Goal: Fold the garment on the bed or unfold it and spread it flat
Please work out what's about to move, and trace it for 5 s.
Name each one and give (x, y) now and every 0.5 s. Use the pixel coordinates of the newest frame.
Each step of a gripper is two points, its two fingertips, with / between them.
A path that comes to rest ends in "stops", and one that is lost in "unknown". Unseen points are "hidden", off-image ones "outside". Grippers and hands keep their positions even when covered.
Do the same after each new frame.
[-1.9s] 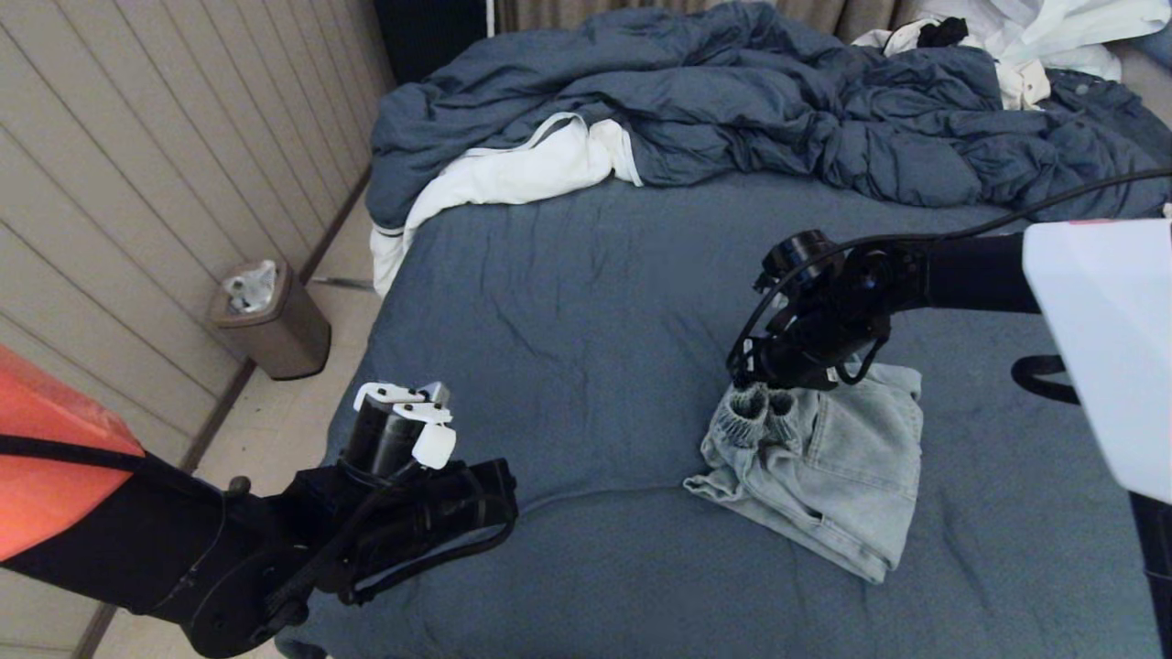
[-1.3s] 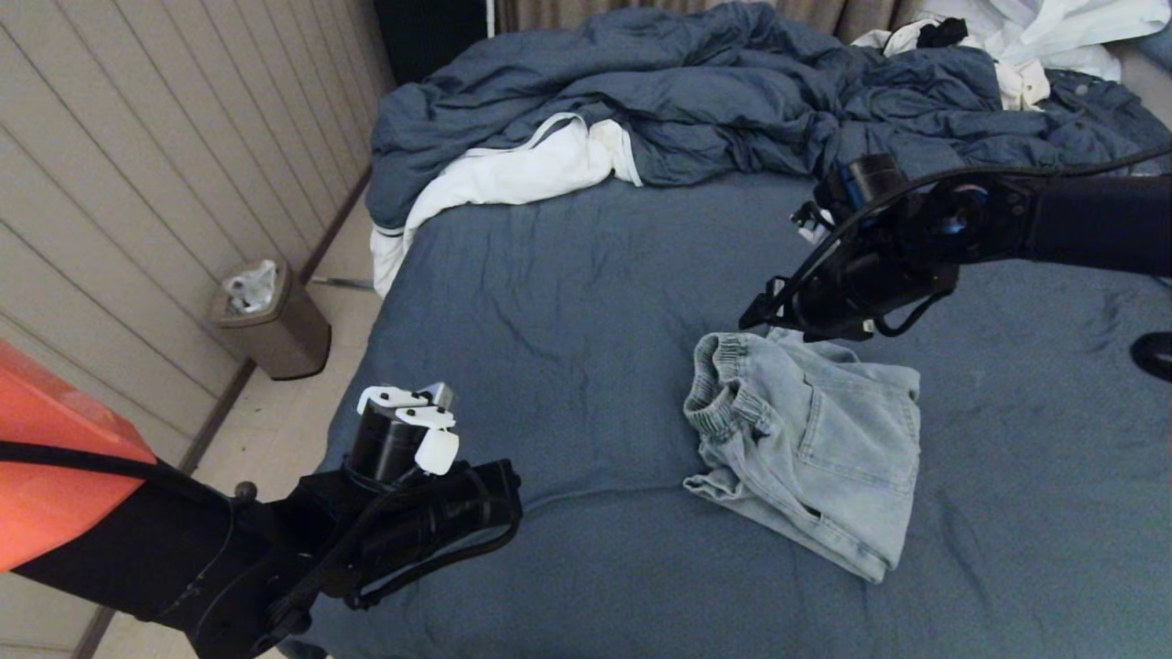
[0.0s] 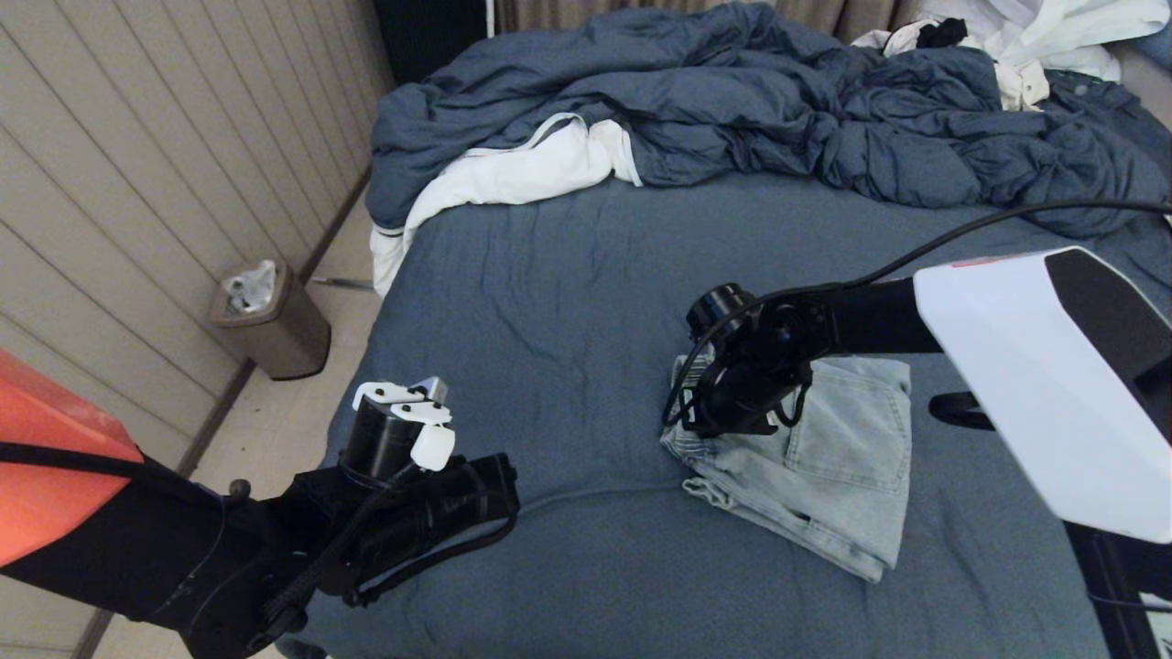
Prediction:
robot's left gripper: (513, 477)/(515, 477) (512, 476)/(514, 476) (498, 458)/(500, 457) (323, 392)/(325, 392) outside outside outside outside outside outside outside
robot's right gripper: (703, 440)/(706, 440) (740, 393)/(742, 393) (843, 336)/(846, 336) (1024, 342)/(1028, 342) outside outside outside outside outside outside outside

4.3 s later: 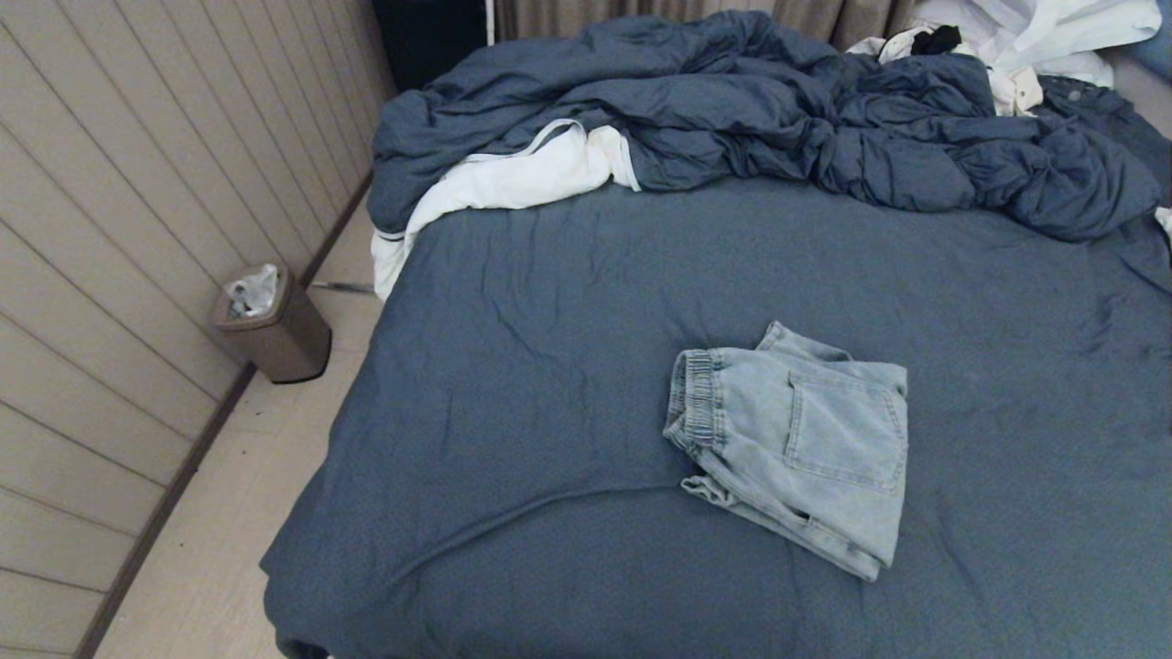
robot's right gripper: outside outside outside outside outside outside outside (1079, 384)/(1083, 384) (838, 400)/(841, 399) (726, 440)/(763, 426) (688, 422)/(750, 399)

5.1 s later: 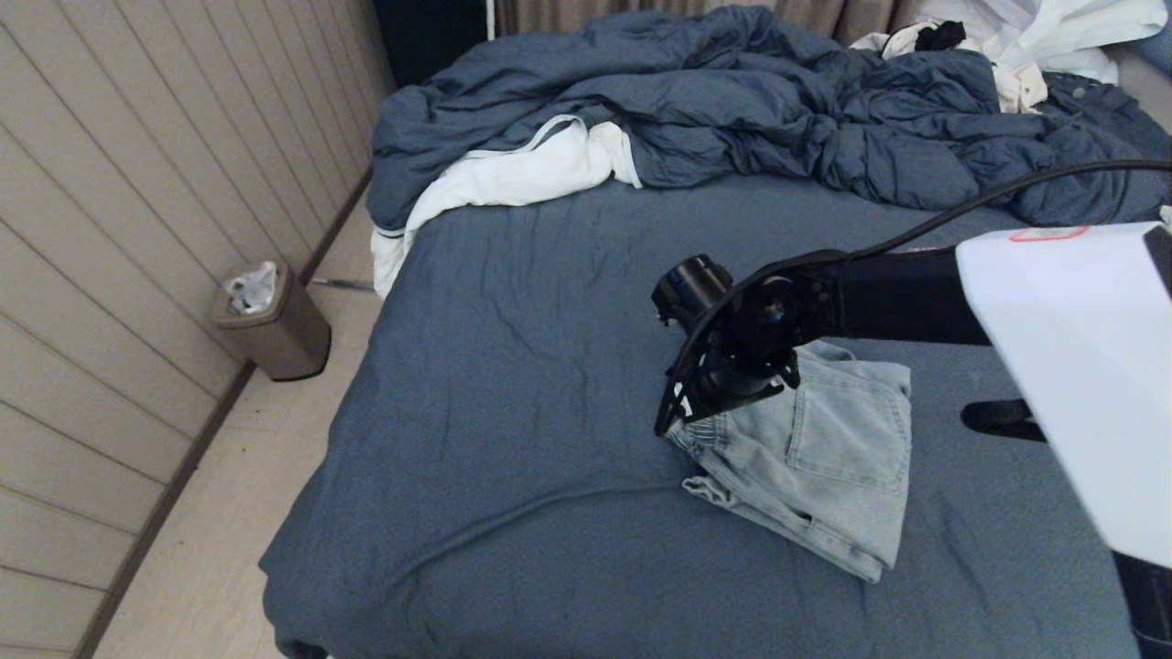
light blue denim shorts: (802, 443) (802, 443) (802, 443) (806, 445) (807, 445) (814, 450) (852, 465) (894, 482) (923, 496) stops
robot's right gripper: (683, 417)/(746, 394) (662, 413)/(729, 387) (683, 416)/(749, 382) (688, 428)/(735, 402) (712, 415)/(717, 413) (787, 379)/(794, 376) (948, 438)/(957, 437) (1074, 511)/(1085, 513) (1103, 558)/(1164, 574) (1083, 526)/outside (1048, 480)/(1052, 481)

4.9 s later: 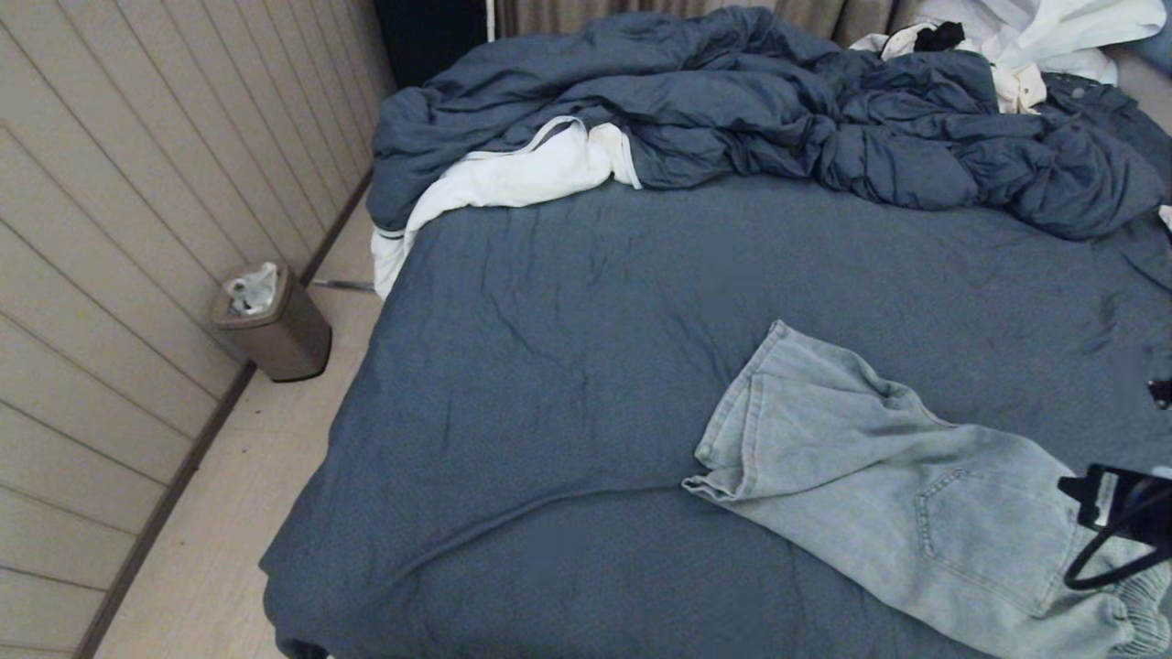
robot's right gripper: (1062, 493)/(1113, 505) (931, 448)/(935, 449) (817, 397)/(838, 397) (748, 385)/(801, 379) (726, 395)/(787, 389) (729, 393)/(793, 389) (730, 381)/(797, 378) (737, 380)/(804, 380) (737, 388)/(804, 388) (739, 387)/(806, 388) (741, 378)/(810, 380)

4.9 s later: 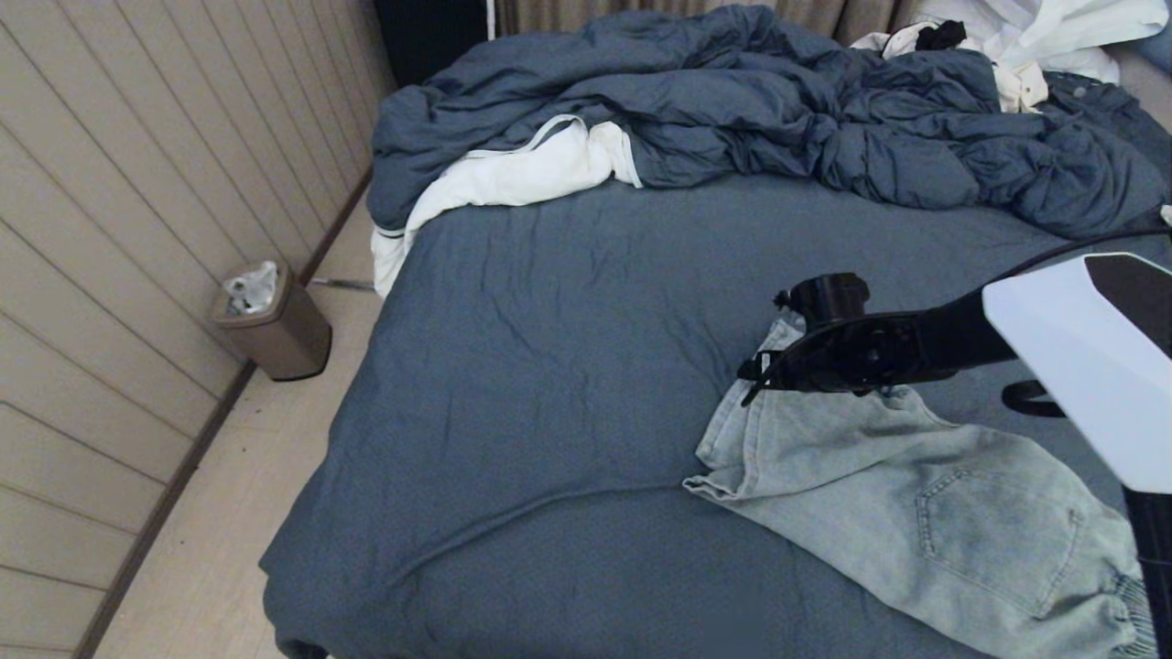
robot's right gripper: (741, 379)/(809, 380) (744, 379)/(812, 381) (740, 387)/(808, 388) (740, 389)/(807, 390) (744, 391)/(800, 392) (771, 390)/(774, 390) (774, 374)/(778, 374) (784, 339)/(788, 339) (794, 302)/(798, 302) (809, 281)/(813, 282) (800, 286)/(814, 287)

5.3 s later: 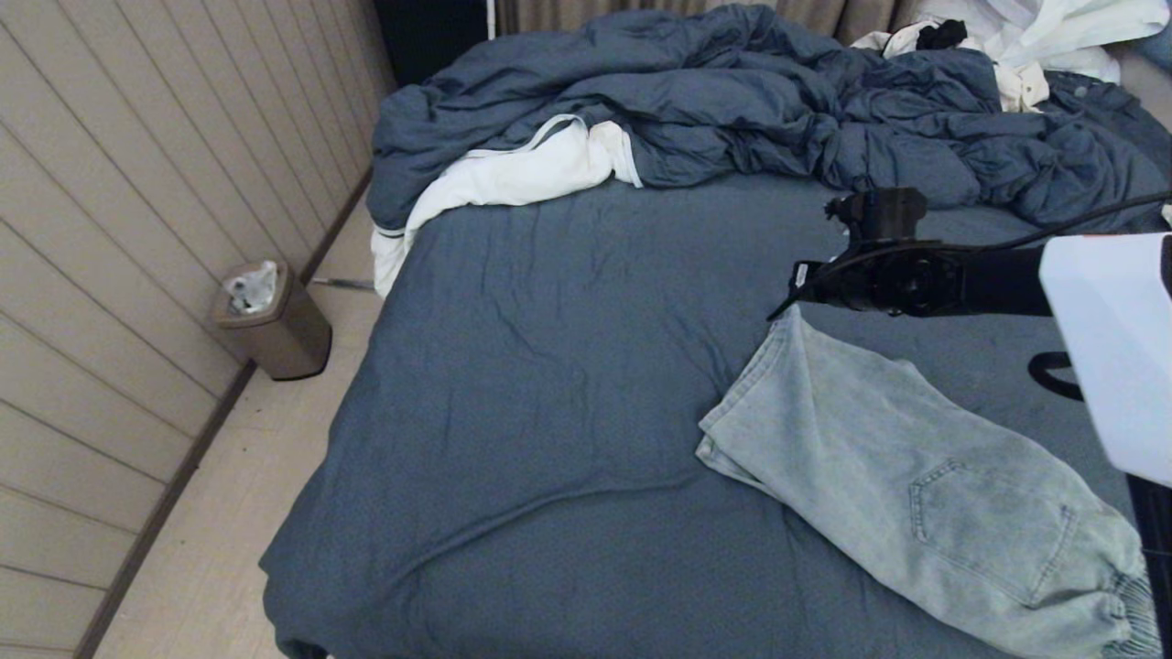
robot's left gripper: outside outside outside outside outside outside outside (195, 467)/(197, 466) (584, 420)/(586, 419) (683, 434)/(685, 434) (700, 468)/(702, 468)
robot's right gripper: (794, 284)/(832, 288) (790, 295)/(851, 302) (787, 383)/(860, 383) (760, 424)/(836, 412) (775, 435)/(832, 424) (808, 435)/(811, 435) (814, 421)/(817, 420) (816, 388)/(818, 388) (805, 391)/(807, 391) (841, 383)/(844, 383) (861, 388)/(863, 388)

